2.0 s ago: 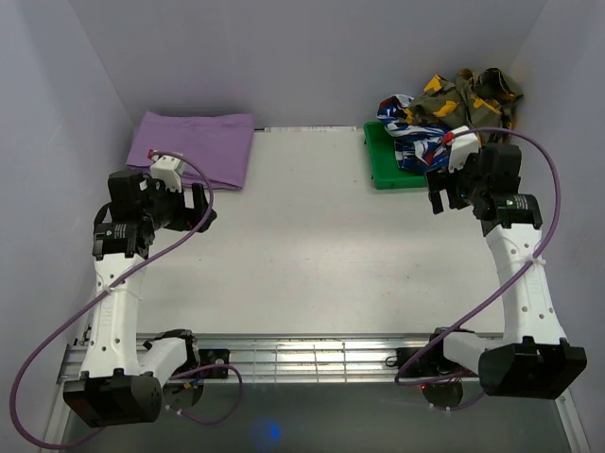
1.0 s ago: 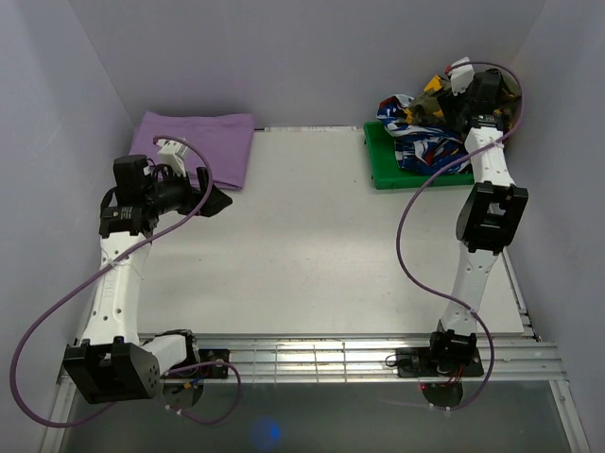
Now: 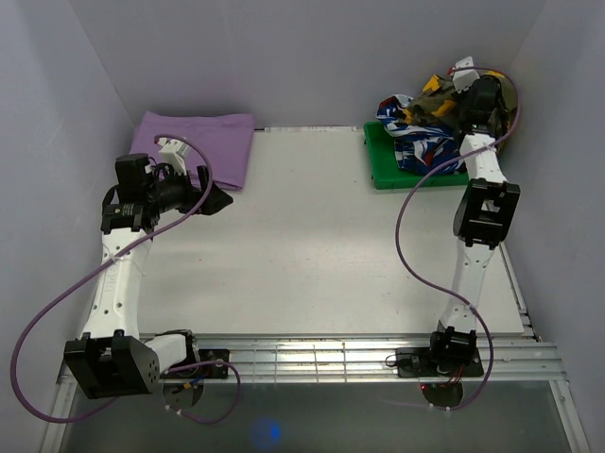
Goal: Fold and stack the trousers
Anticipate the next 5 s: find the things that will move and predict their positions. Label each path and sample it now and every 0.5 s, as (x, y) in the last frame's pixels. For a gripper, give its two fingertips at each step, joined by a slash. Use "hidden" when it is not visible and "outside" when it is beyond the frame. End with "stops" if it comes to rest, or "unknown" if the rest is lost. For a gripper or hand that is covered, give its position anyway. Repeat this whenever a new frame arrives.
orange and olive camouflage trousers: (466, 105) (465, 91) (463, 81) (404, 160) (356, 255) (344, 279) (347, 274) (348, 288) (348, 288) (351, 282) (355, 275)
robot's left gripper: (208, 195)/(232, 198) (208, 194)/(231, 197) (206, 193)/(230, 196) (186, 169)/(211, 167) (180, 185)/(198, 178) (210, 233)/(233, 238) (216, 243)/(218, 243) (194, 244)/(214, 248) (207, 206)/(227, 211) (244, 207)/(263, 217) (245, 226)/(245, 226)
robot's right gripper: (481, 93)/(482, 93) (513, 31)/(514, 31) outside (365, 89)/(366, 88) (281, 209)/(295, 189) (377, 220)/(388, 211) (410, 238)/(417, 233) (413, 265)/(419, 257) (400, 231)/(411, 219) (405, 227)/(410, 220) (436, 224)/(436, 224)

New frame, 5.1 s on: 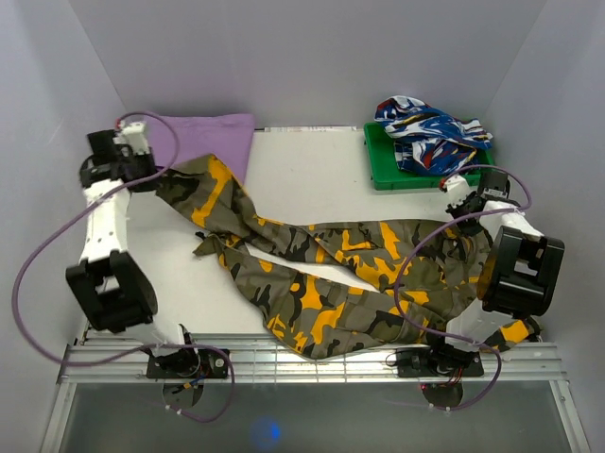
orange and olive camouflage trousers: (355, 275) (359, 280) (359, 283) (359, 283) (359, 283) (359, 283) (359, 273) (359, 268) (359, 264) (363, 261) (366, 264)
robot's left gripper: (166, 182)/(166, 182) (136, 212)/(136, 212) (120, 214)/(143, 215) (145, 210)/(160, 216) (147, 220)/(159, 230) (157, 228)/(157, 228) (130, 145)/(131, 145) (138, 220)/(138, 221) (129, 167)/(130, 167) (217, 145)/(217, 146) (294, 179)/(298, 198)
robot's right gripper: (463, 230)/(463, 230) (475, 233)/(475, 233) (439, 240)/(449, 232) (429, 246)/(444, 235) (431, 248)/(446, 237) (436, 246)/(448, 237) (447, 244)/(458, 237) (454, 243)/(466, 237) (452, 245)/(464, 239) (442, 240)/(456, 234) (423, 239)/(436, 235)

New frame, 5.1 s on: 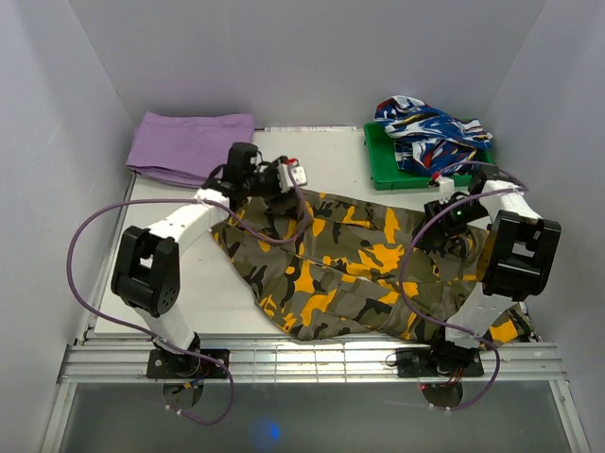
orange and olive camouflage trousers: (367, 264) (367, 264) (366, 264) (366, 264) (366, 266) (365, 268) (362, 267) (358, 265) (349, 262) (337, 259) (337, 259)
robot's left gripper: (289, 175)/(294, 194) (183, 187)/(191, 202) (195, 210)/(199, 223) (199, 213)/(199, 213) (162, 214)/(162, 214) (162, 253)/(162, 253) (163, 205)/(178, 224) (169, 246)/(176, 253) (152, 279)/(156, 283) (165, 201)/(184, 225) (264, 218)/(281, 223)
robot's right gripper: (422, 243)/(435, 239) (433, 266)/(445, 259) (441, 271)/(454, 263) (444, 270)/(457, 262) (447, 258)/(460, 250) (447, 249)/(460, 241) (443, 240)/(457, 230) (443, 284)/(455, 273) (459, 299)/(470, 288) (435, 264)/(444, 251) (425, 255)/(438, 242)

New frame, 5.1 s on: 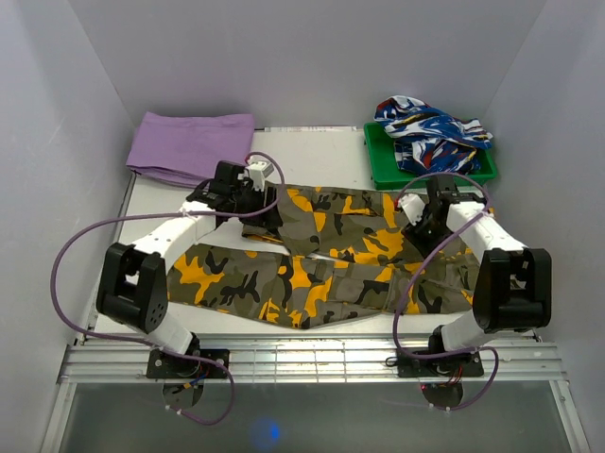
orange and olive camouflage trousers: (337, 259) (337, 259) (336, 258) (330, 256) (320, 252) stops
robot's left gripper: (266, 219)/(282, 223) (269, 231)/(285, 228) (282, 223)/(282, 223) (204, 185)/(204, 185) (152, 208)/(152, 208) (125, 200)/(142, 197) (241, 186)/(257, 212) (274, 255)/(278, 273) (168, 243)/(177, 252) (162, 238)/(172, 246) (152, 234)/(163, 242)
robot's right gripper: (425, 258)/(438, 246) (430, 278)/(442, 267) (430, 279)/(442, 269) (431, 278)/(443, 268) (433, 273)/(445, 262) (440, 261)/(459, 244) (468, 280)/(491, 264) (459, 294)/(478, 277) (407, 286)/(415, 267) (399, 288)/(406, 273) (401, 285)/(404, 277)

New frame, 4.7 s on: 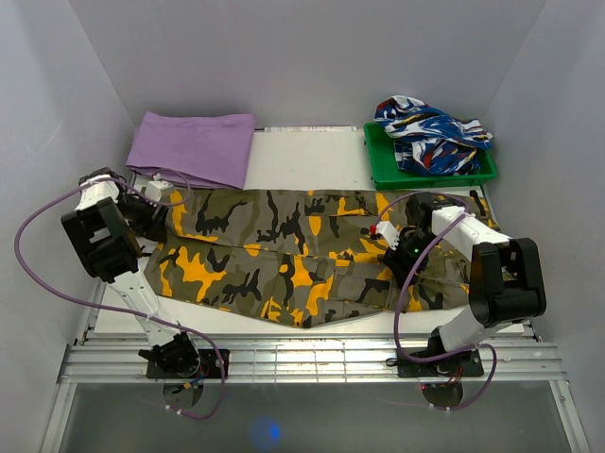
orange and olive camouflage trousers: (316, 253) (316, 253) (316, 253) (316, 250) (311, 241) (309, 236) (316, 229) (322, 243) (321, 259) (317, 264) (317, 264)
robot's left gripper: (156, 233)/(166, 241) (154, 235)/(165, 243) (170, 241)/(170, 241) (156, 210)/(156, 210) (143, 158)/(143, 158) (142, 138)/(142, 138) (134, 116)/(134, 116) (134, 202)/(134, 202) (125, 278)/(130, 282) (98, 246)/(117, 263) (134, 276)/(148, 285)
robot's right gripper: (400, 287)/(405, 274) (400, 286)/(403, 278) (398, 282)/(398, 282) (387, 276)/(393, 258) (368, 270)/(373, 250) (367, 245)/(367, 243) (367, 222)/(367, 222) (351, 296)/(351, 296) (348, 339)/(344, 326) (349, 319)/(346, 296) (363, 284)/(368, 267)

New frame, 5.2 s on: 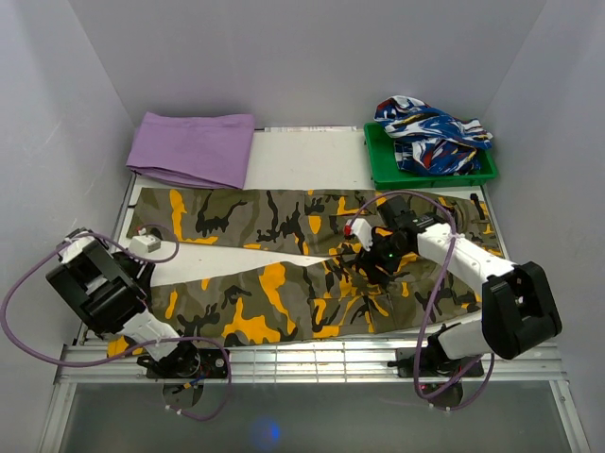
orange and olive camouflage trousers: (317, 264) (313, 260) (311, 257) (309, 262) (306, 268) stops
robot's left gripper: (138, 288)/(150, 297) (148, 263)/(148, 263) (152, 218)/(162, 224) (178, 237)/(179, 238) (174, 215)/(188, 224) (239, 226)/(250, 238) (243, 244)/(246, 247) stops
robot's right gripper: (370, 281)/(377, 265) (412, 256)/(422, 246) (417, 235)/(427, 228) (422, 250)/(428, 244) (444, 201)/(456, 194) (446, 223)/(456, 217) (468, 217)/(468, 217) (473, 232)/(476, 232) (472, 199)/(486, 198) (436, 217)/(457, 217) (434, 228)/(461, 226)

